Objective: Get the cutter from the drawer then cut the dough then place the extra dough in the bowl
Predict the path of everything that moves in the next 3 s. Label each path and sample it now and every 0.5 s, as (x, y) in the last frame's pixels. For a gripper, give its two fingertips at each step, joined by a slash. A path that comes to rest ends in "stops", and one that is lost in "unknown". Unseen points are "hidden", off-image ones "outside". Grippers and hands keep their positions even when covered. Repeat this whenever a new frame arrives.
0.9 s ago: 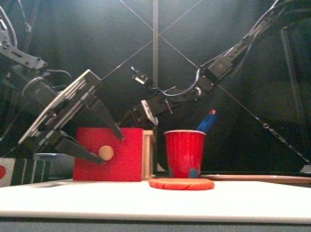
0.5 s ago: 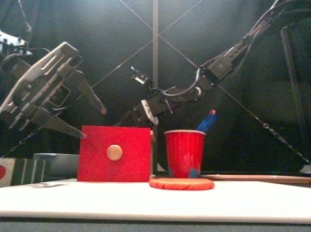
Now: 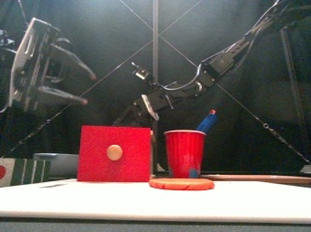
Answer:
round metal cutter with handle: hidden hidden hidden hidden hidden (118, 104) (163, 106)
left gripper: (95, 78)/(87, 102) (101, 60)/(99, 77) (98, 57)/(97, 73) (95, 54)/(94, 70) (92, 51)/(92, 66) (91, 55)/(91, 70) (93, 59)/(91, 73)
right gripper: (110, 127)/(112, 130) (112, 100)/(116, 104) (115, 113)/(121, 116) (117, 126)/(125, 129) (120, 139)/(129, 141) (120, 104)/(125, 107) (162, 92)/(166, 94)

